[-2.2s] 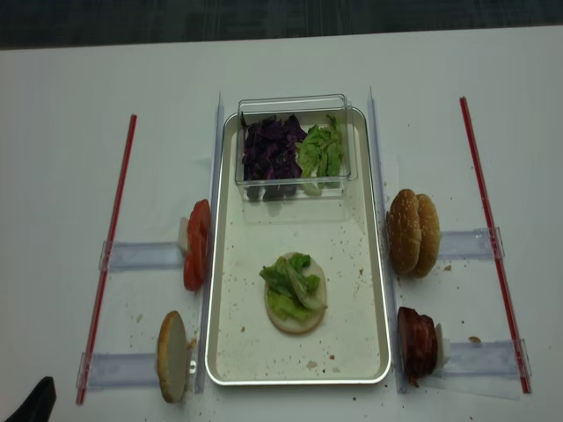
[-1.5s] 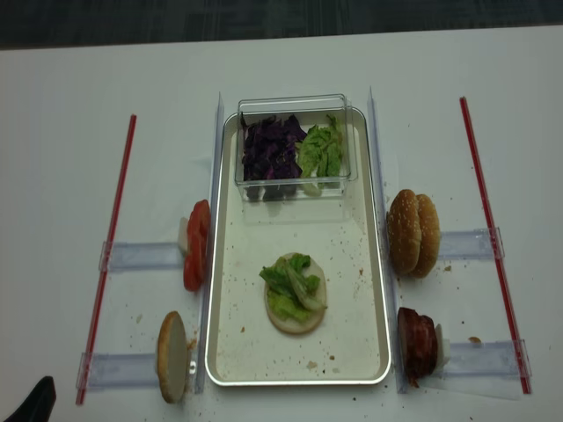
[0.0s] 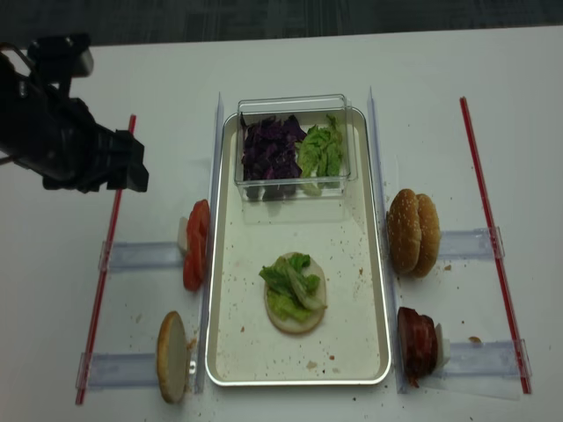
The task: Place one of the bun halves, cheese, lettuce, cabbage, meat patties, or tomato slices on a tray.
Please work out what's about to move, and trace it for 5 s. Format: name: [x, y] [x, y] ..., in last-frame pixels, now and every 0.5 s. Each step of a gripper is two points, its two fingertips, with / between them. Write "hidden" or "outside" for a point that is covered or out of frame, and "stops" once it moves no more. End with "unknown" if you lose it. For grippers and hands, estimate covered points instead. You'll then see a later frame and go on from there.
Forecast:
black robot gripper: [142, 190]/[91, 190] [159, 213]/[115, 215] [168, 219]/[124, 220] [198, 227]/[156, 227] [210, 233]/[168, 230] [221, 238]/[181, 232] [225, 234]/[187, 227] [227, 227]/[193, 220] [224, 235]/[191, 230] [222, 235]/[193, 230] [220, 234]/[196, 230]

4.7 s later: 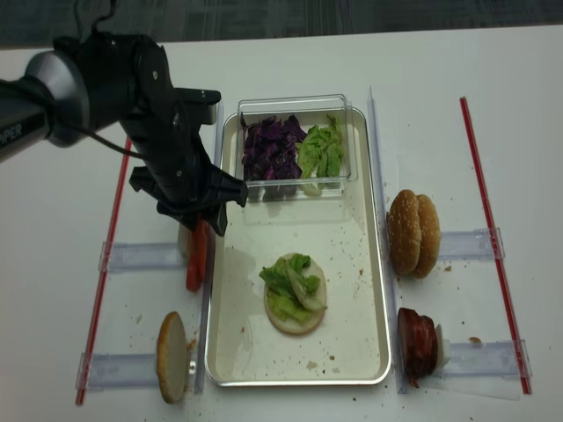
red tomato slice: [201, 241] [203, 241] [205, 241] [199, 241] [197, 241] [198, 237] [198, 236] [193, 213] [186, 202] [198, 205] [237, 215]
black robot gripper: [222, 235]/[194, 230] [219, 234]/[198, 230] [215, 233]/[201, 230] [205, 231]/[197, 229] [203, 231]/[196, 229] [202, 228]/[196, 225] [200, 228]/[194, 225] [195, 207]/[188, 203] [189, 193]/[182, 190] [200, 195]/[193, 193] [238, 205]/[231, 203]

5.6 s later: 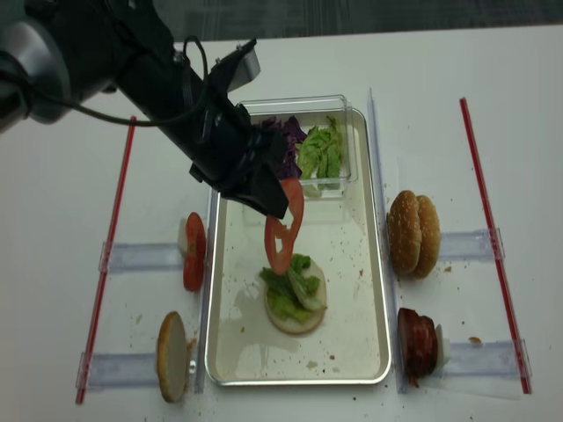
red tomato slice: [284, 226] [289, 223] [297, 262] [305, 276] [300, 290] [300, 297] [299, 298] [296, 299] [294, 300] stops
black robot gripper: [283, 217]/[276, 215] [289, 213]/[282, 212] [294, 252]/[287, 252] [306, 264]/[299, 265] [300, 276]/[294, 278] [298, 284]/[292, 285] [298, 284]/[289, 286] [299, 282]/[283, 285] [301, 281]/[278, 284] [300, 273]/[273, 276] [296, 258]/[270, 260]

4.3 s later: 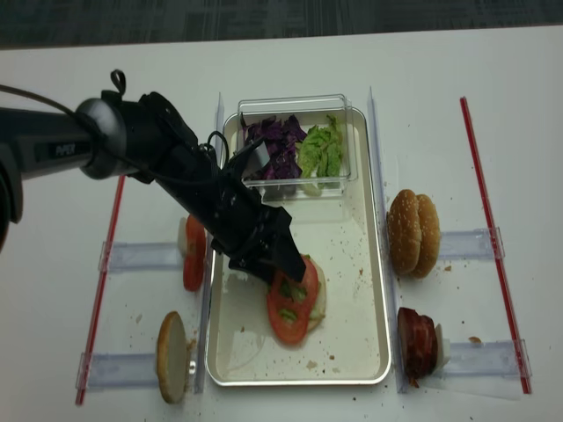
black robot gripper: [302, 280]/[274, 284] [297, 260]/[271, 263] [294, 256]/[267, 257] [273, 218]/[244, 215] [248, 162]/[214, 152] [223, 141]/[187, 129] [189, 132]/[152, 119] [153, 123]/[115, 116] [121, 113]/[81, 110] [95, 100]/[51, 98] [68, 86]/[22, 87]

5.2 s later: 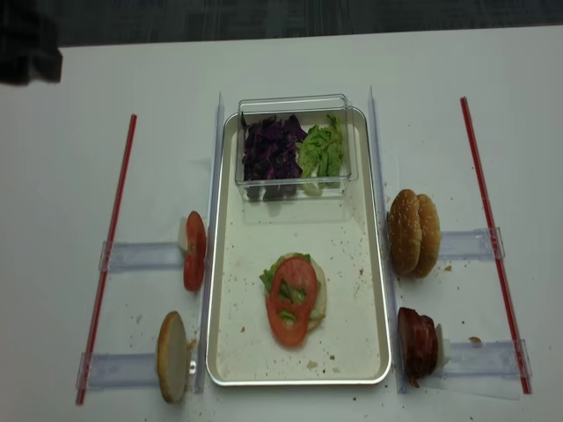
black robot gripper: [58, 81]/[11, 83] [58, 260]/[5, 235] [64, 362]/[0, 345] [57, 400]/[0, 394] [54, 394]/[0, 392] [51, 387]/[0, 388] [48, 379]/[0, 384] stops

